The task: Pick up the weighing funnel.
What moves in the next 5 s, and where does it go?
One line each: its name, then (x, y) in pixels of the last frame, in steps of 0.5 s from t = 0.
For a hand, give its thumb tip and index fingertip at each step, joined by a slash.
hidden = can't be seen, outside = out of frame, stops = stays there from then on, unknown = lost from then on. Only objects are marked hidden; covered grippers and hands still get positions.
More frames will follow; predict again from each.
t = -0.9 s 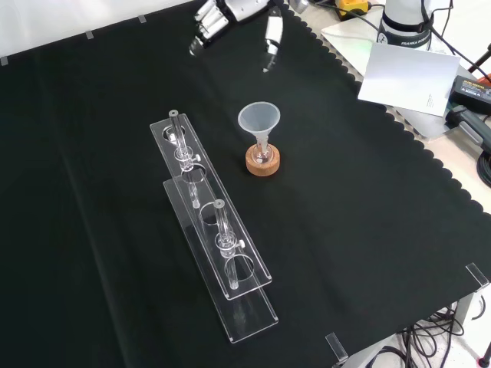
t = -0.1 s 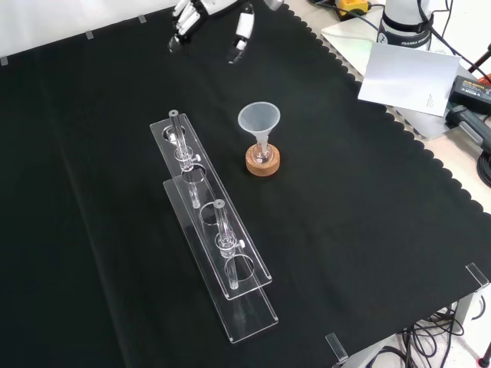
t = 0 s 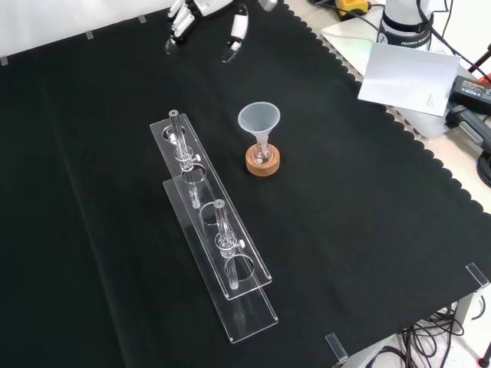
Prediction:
white five-fingered robot hand: (224, 61)/(167, 52) (200, 58)/(148, 49) (194, 89)/(144, 87) (188, 109)/(142, 110) (190, 123)/(144, 125) (194, 132)/(148, 137) (196, 137)/(151, 141) (193, 135)/(148, 138) (192, 136)/(148, 140) (192, 136)/(151, 140) (191, 137)/(153, 138)

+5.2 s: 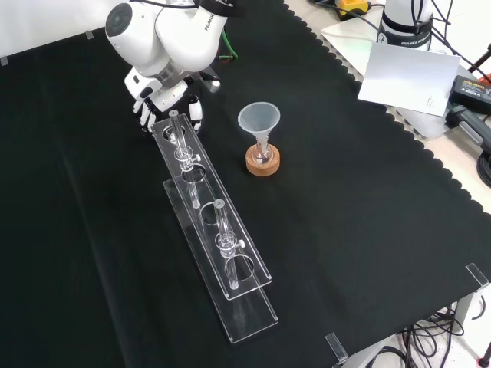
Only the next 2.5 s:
small clear glass weighing funnel: (173, 137) (174, 139) (174, 138) (174, 127) (175, 113) (176, 102)
white five-fingered robot hand: (192, 137)/(154, 139) (191, 138)/(157, 139) (190, 137)/(159, 137) (188, 127)/(157, 124) (189, 116)/(159, 109) (190, 106)/(160, 99)

